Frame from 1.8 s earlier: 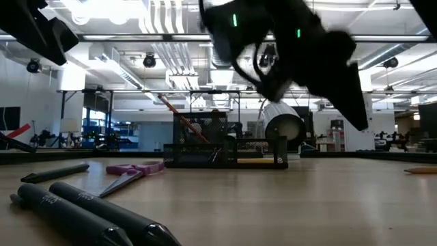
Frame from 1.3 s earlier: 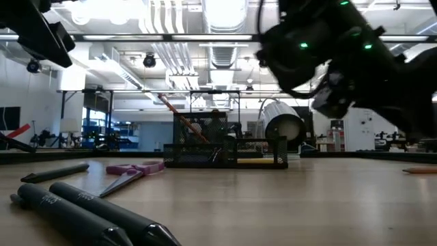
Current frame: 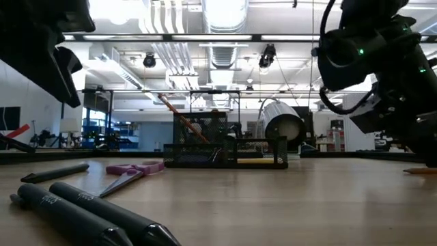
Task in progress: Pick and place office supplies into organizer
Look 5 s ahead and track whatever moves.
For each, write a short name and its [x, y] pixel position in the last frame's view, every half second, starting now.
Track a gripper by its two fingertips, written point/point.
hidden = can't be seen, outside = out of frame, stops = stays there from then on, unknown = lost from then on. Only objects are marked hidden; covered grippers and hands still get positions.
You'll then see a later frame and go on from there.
orange pencil: [434, 171] [409, 169] [384, 166] [349, 167] [292, 179] [287, 181] stops
robot's left gripper: [78, 103]/[69, 98] [79, 106]/[72, 102] [80, 106]/[72, 102] [80, 104]/[72, 100] [80, 95]/[71, 88] [98, 69]/[84, 55] [135, 58]/[131, 55] [162, 139]/[162, 139] [192, 136]/[192, 136] [190, 139]/[190, 139] [181, 149]/[181, 149]
robot's right gripper: outside outside outside [299, 157]/[298, 158] [238, 181]/[240, 182] [195, 106]/[217, 113] [321, 84]/[326, 86] outside outside outside outside

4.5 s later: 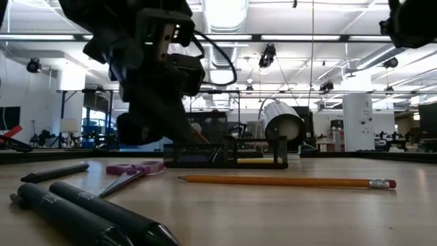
orange pencil: [287, 181] [287, 181] [287, 181] [287, 181] [287, 181] [287, 181] [281, 167] [278, 159] [278, 159] [275, 148] [266, 120]
robot's left gripper: [190, 139]/[190, 139] [181, 149]/[181, 149] [175, 175]/[175, 175] [185, 166]/[185, 166] [187, 165]/[187, 165] [182, 165]/[182, 165] [184, 179]/[184, 179] [183, 183]/[183, 183] [184, 184]/[184, 184] [184, 184]/[184, 184] [185, 179]/[185, 179]
robot's right gripper: outside outside outside/[435, 133] [434, 175]/[403, 170] [408, 182]/[389, 175] [396, 187]/[381, 180] [363, 183]/[355, 178] [384, 187]/[370, 181] [378, 187]/[361, 180] [365, 178]/[355, 174] [347, 158]/[346, 158]

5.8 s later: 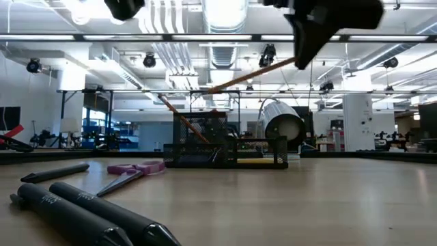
orange pencil: [253, 74] [248, 87] [241, 100] [227, 114] [215, 125] stops
robot's right gripper: [301, 70]/[300, 69] [274, 81]/[274, 81] [270, 88]/[269, 88] [247, 95]/[243, 92] [230, 60]/[230, 54] outside outside/[212, 16] [111, 40]/[148, 70] [119, 114]/[143, 120] [125, 129]/[154, 137] [133, 163]/[160, 166]

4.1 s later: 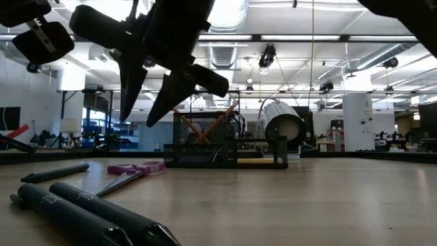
purple-handled scissors: [132, 175] [132, 175] [137, 175] [219, 177] [212, 153] [202, 78] [205, 49] [186, 119] [163, 157] stops
robot's left gripper: outside outside outside outside outside outside outside outside outside [126, 72]/[123, 74] [153, 116]/[155, 115]
robot's right gripper: [123, 119]/[146, 125] [125, 140]/[154, 146] [140, 165]/[165, 167] [193, 177]/[210, 174] [200, 177]/[206, 176] [179, 31]/[184, 32] [210, 18]/[214, 18] [202, 62]/[202, 62] [200, 29]/[200, 29] [237, 1]/[249, 4] [245, 2]/[261, 7]

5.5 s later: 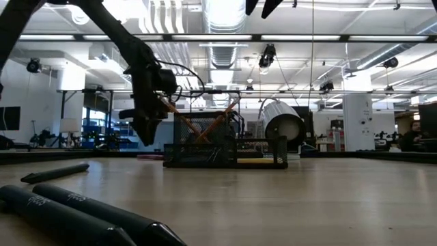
purple-handled scissors: [163, 157] [165, 157] [164, 158] [163, 158] [158, 138] [152, 113] [165, 86] [173, 87] [177, 103] [182, 115] [182, 115]
robot's left gripper: [152, 139]/[148, 140] [156, 150]/[152, 151] [153, 160]/[150, 161] [158, 169]/[156, 170] [157, 166]/[157, 167] [151, 112]/[151, 112] [154, 62]/[153, 62] [166, 77]/[165, 77] [169, 88]/[167, 89] [175, 70]/[165, 80] [94, 75]/[95, 69]
robot's right gripper: [248, 16]/[262, 19] [249, 14]/[262, 18] [250, 14]/[263, 17] [253, 10]/[265, 13] [253, 10]/[265, 13] [253, 9]/[265, 11] [254, 13]/[266, 14] [254, 13]/[266, 14] [254, 13]/[266, 14] [254, 12]/[266, 16] [242, 25]/[261, 34]

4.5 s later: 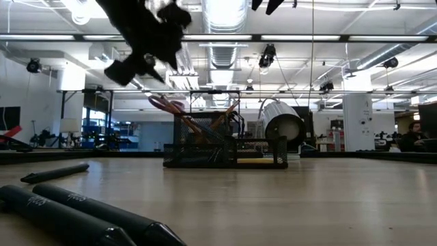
black pen: [56, 173] [56, 173] [57, 173] [58, 173] [72, 139] [88, 96] [153, 84] [198, 88] [214, 116] [221, 116] [221, 116]
robot's left gripper: [175, 70]/[165, 80] [94, 75]/[95, 69] [65, 127]/[79, 120] [75, 168]/[95, 166] [76, 185]/[81, 185] [121, 94]/[123, 94] [191, 22]/[192, 21] [202, 66]/[203, 66] [213, 90]/[215, 90] [196, 90]/[209, 82] [101, 33]/outside
robot's right gripper: [254, 12]/[266, 16] [242, 25]/[261, 34] [249, 32]/[272, 38] [304, 30]/[322, 34] [323, 45]/[339, 47] [315, 45]/[330, 46] [311, 29]/[328, 32] [313, 32]/[329, 34] [315, 33]/[330, 35] [314, 33]/[328, 35] [320, 35]/[328, 35]

